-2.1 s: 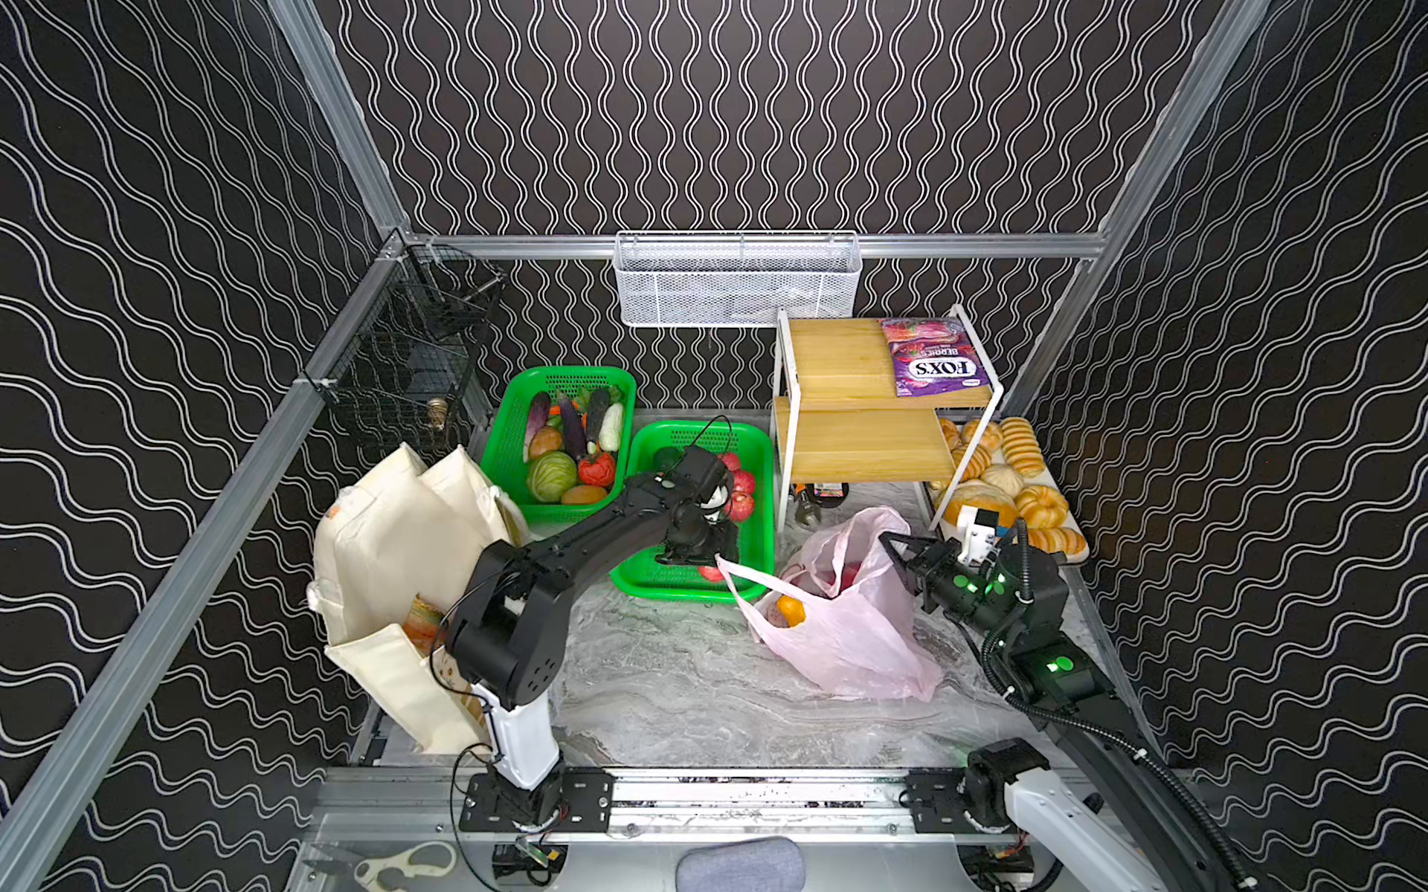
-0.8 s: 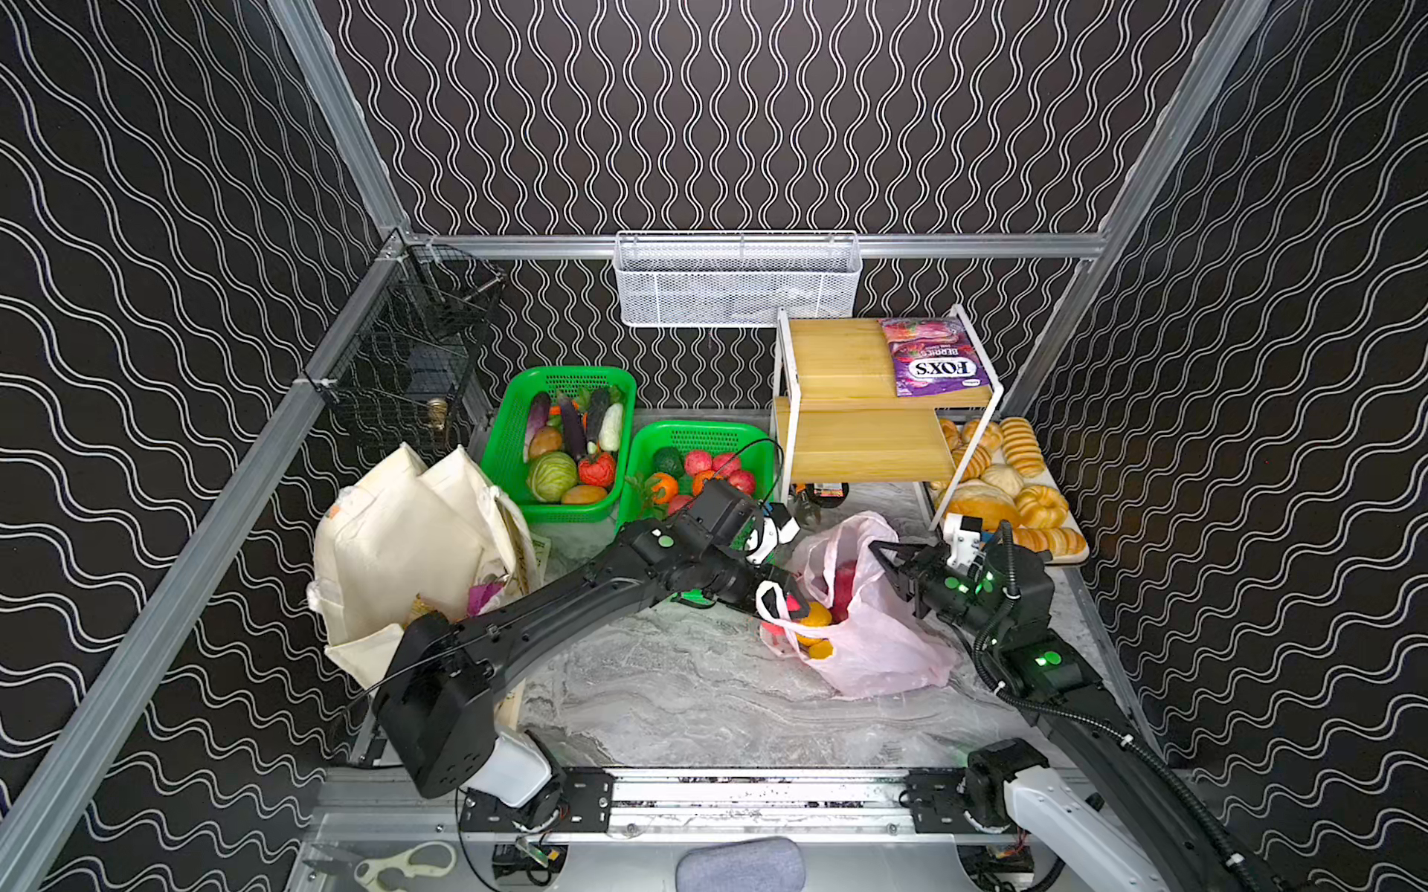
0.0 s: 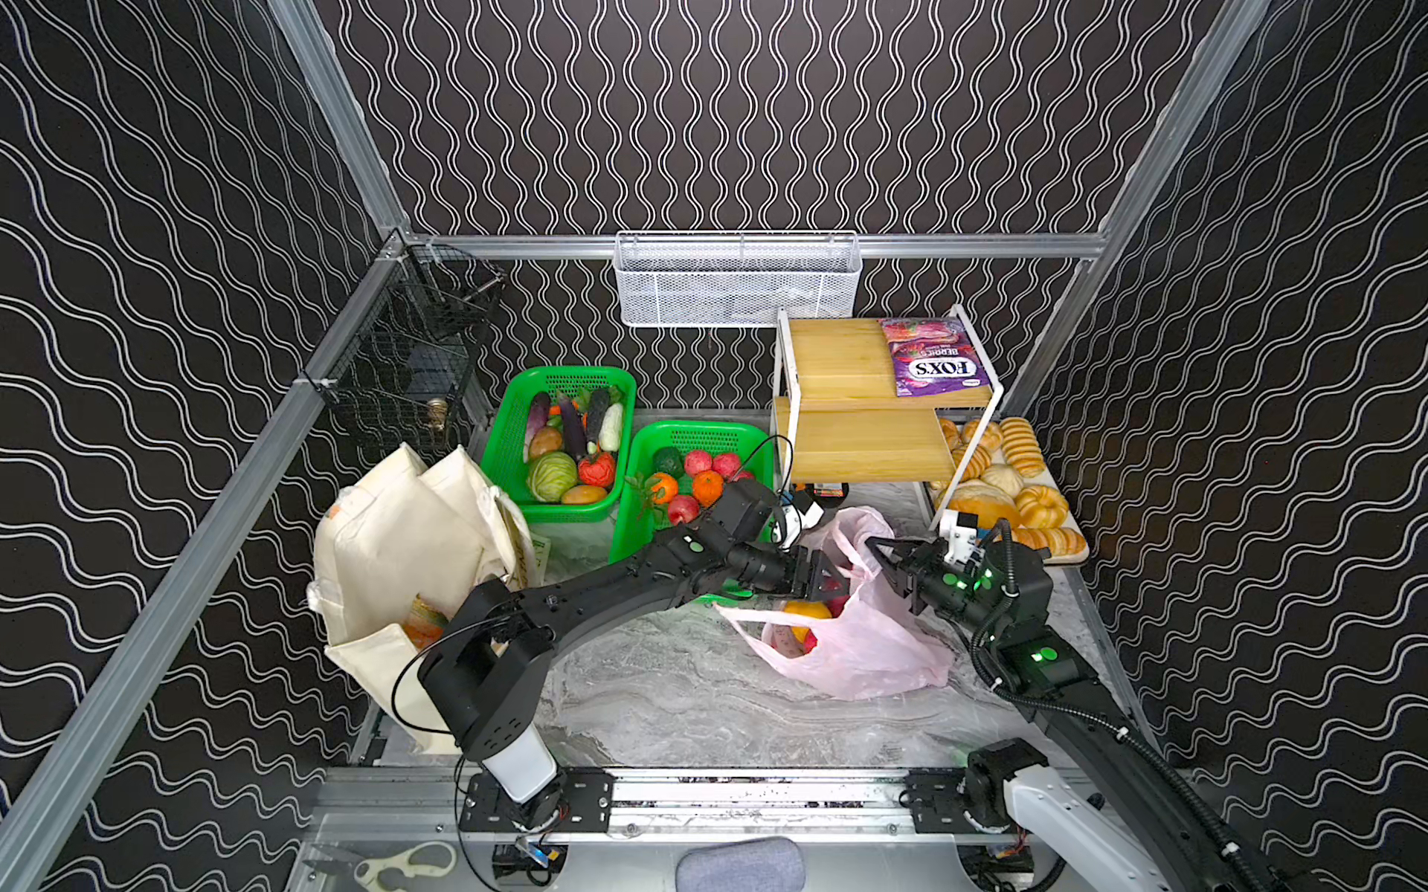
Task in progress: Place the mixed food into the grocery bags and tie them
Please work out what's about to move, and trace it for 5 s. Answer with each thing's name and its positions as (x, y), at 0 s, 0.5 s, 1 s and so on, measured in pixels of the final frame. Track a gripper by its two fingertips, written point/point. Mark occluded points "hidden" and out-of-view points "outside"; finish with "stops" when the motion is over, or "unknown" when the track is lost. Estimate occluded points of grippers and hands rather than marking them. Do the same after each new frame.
green basket of fruit: (696, 511) (696, 511) (696, 511) (696, 511) (696, 511) (696, 507) (699, 473) (701, 453) stops
left gripper: (839, 604)/(850, 580) (830, 580)/(839, 555) (814, 578)/(821, 566) (829, 605)/(836, 591) (724, 595)/(734, 565) (692, 611)/(699, 594) (710, 573)/(717, 557) (731, 528)/(738, 514) (818, 599)/(827, 585) (836, 598)/(846, 584) (811, 546)/(818, 534)

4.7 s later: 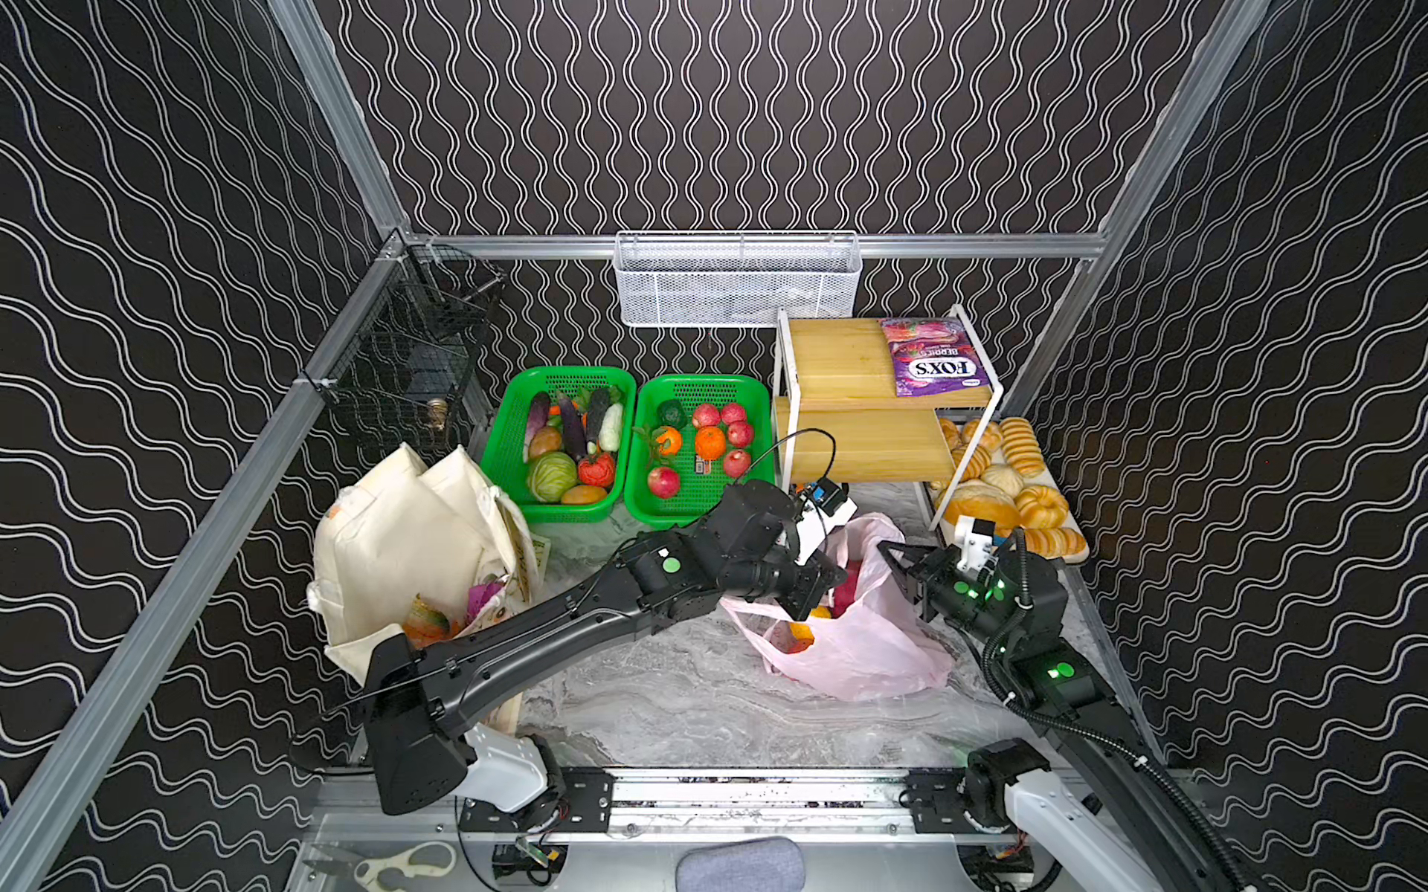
pink plastic bag: (850, 611) (843, 618) (832, 616) (827, 615) (817, 620) (803, 627) (776, 578) (761, 559) (761, 566) (760, 566) (767, 583)
red apple: hidden (810, 665) hidden hidden hidden hidden (745, 540) (747, 541) (747, 542) (747, 542) hidden
left gripper: (835, 589)/(846, 573) (794, 517)/(799, 508) (774, 493)/(776, 484) (768, 488)/(771, 479) (736, 498)/(739, 489) (683, 514)/(687, 505) (654, 515)/(659, 502) (702, 503)/(708, 483) (777, 504)/(782, 486) (799, 492)/(802, 479) (794, 470)/(797, 461)
right gripper: (877, 542)/(879, 549) (895, 511)/(897, 522) (774, 648)/(780, 659) (733, 668)/(743, 685) (776, 612)/(783, 629) (860, 524)/(862, 535) (872, 486)/(870, 495) (848, 484)/(847, 493) (838, 490)/(838, 499) (839, 494)/(839, 503) (826, 488)/(826, 497)

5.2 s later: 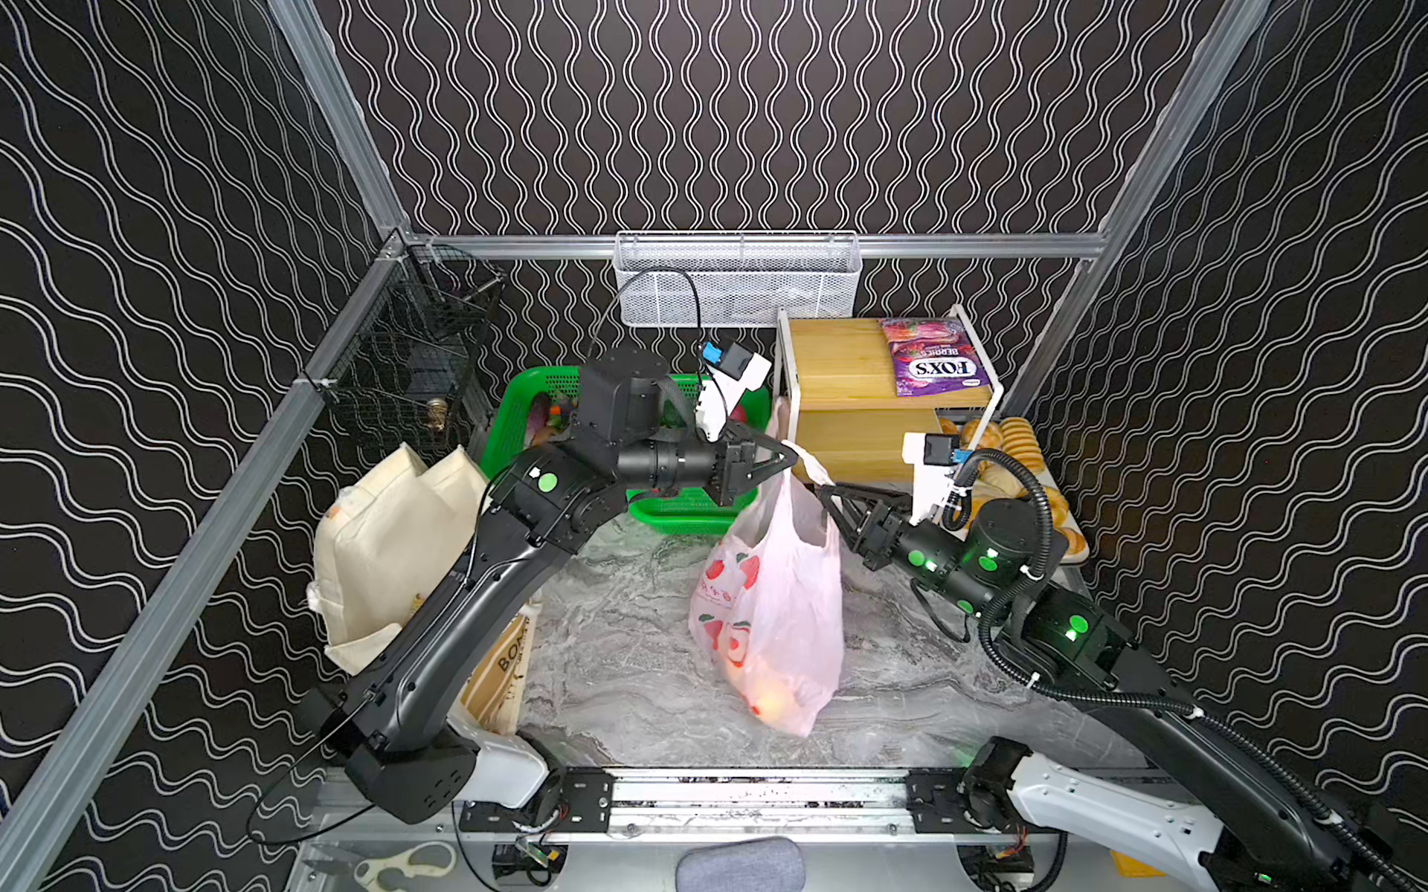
pink plastic bag: (772, 595) (763, 595) (760, 597) (757, 599) (752, 601) (746, 603) (741, 605) (737, 607) (736, 606) (741, 604) (756, 599)
left gripper: (794, 462)/(797, 455) (797, 471)/(799, 462) (811, 476)/(814, 467) (827, 482)/(829, 473) (826, 483)/(828, 475) (816, 482)/(818, 475) (811, 479)/(813, 470) (813, 476)/(815, 467) (815, 479)/(817, 470) (805, 489)/(809, 478) (736, 528)/(748, 512)
right gripper: (817, 484)/(817, 493) (801, 517)/(799, 526) (802, 521)/(801, 530) (803, 525)/(803, 534) (799, 532)/(799, 541) (793, 542)/(793, 551) (776, 550)/(776, 559) (768, 550)/(767, 559) (786, 538)/(784, 547) (807, 528)/(807, 537) (838, 517)/(838, 526)

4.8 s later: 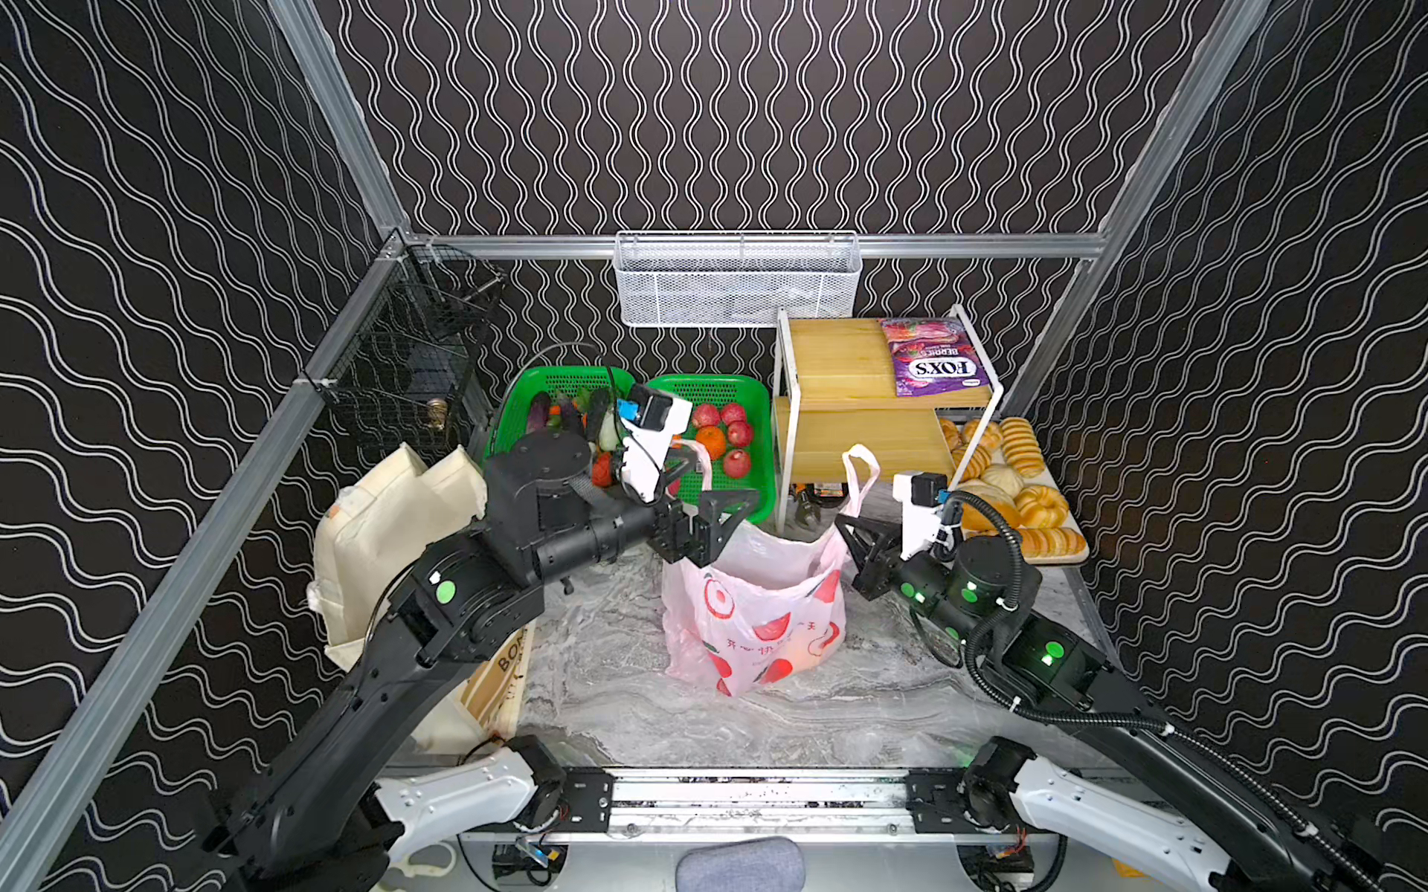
pink plastic bag: (754, 600) (761, 596) (763, 595) (763, 595) (763, 595) (763, 599) (762, 602) (761, 606) (761, 612) (759, 624) (756, 635)
left gripper: (745, 513)/(759, 495) (719, 557)/(727, 546) (720, 573)/(726, 565) (724, 548)/(730, 541) (718, 527)/(724, 518) (728, 550)/(734, 541) (729, 555)/(735, 546) (724, 548)/(729, 539) (734, 558)/(739, 549) (749, 578)/(754, 569) (763, 597)/(768, 589)
right gripper: (837, 515)/(837, 524) (842, 520)/(842, 529) (840, 522)/(840, 531) (836, 522)/(836, 531) (833, 524)/(833, 533) (832, 524)/(832, 533) (825, 526)/(825, 535) (813, 528)/(813, 537) (797, 536)/(797, 545) (788, 560)/(789, 570) (781, 585)/(783, 596)

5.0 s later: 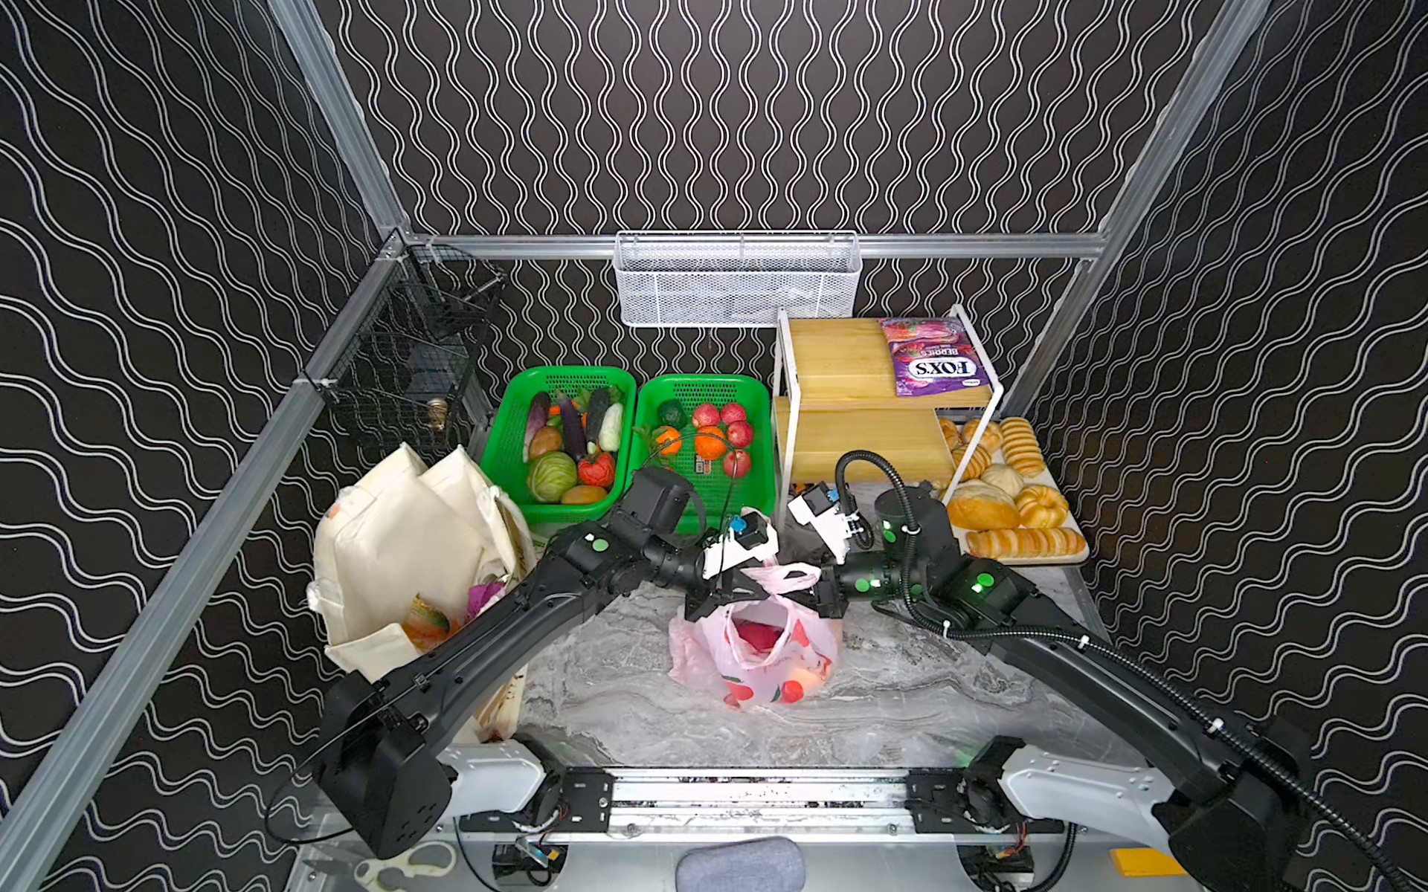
right gripper: (781, 584)/(783, 595) (778, 592)/(780, 604) (774, 600)/(776, 613) (770, 591)/(772, 604) (783, 569)/(783, 582) (788, 572)/(786, 584) (783, 574)/(781, 584) (781, 581)/(782, 591) (794, 594)/(795, 603) (808, 618)/(808, 627) (812, 618)/(814, 627)

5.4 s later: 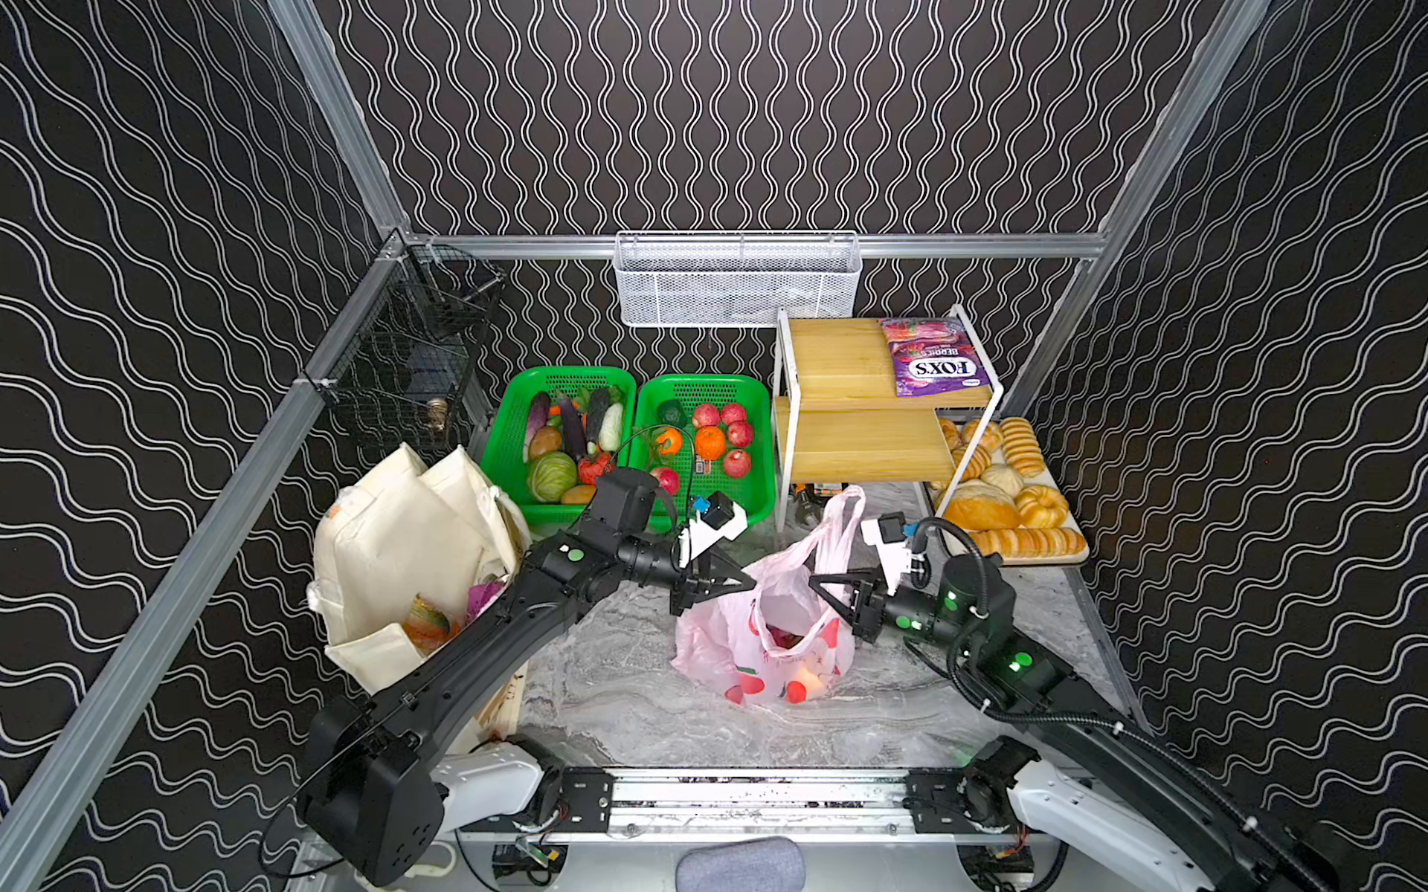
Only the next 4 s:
left gripper: (752, 589)/(756, 582) (769, 598)/(774, 590) (776, 602)/(781, 595) (776, 602)/(781, 595) (778, 603)/(783, 596) stops
right gripper: (810, 575)/(810, 584) (797, 590)/(797, 599) (800, 603)/(801, 612) (815, 619)/(816, 628) (815, 623)/(815, 632) (806, 618)/(806, 627) (796, 612)/(796, 621) (794, 597)/(796, 606) (793, 582)/(795, 591)

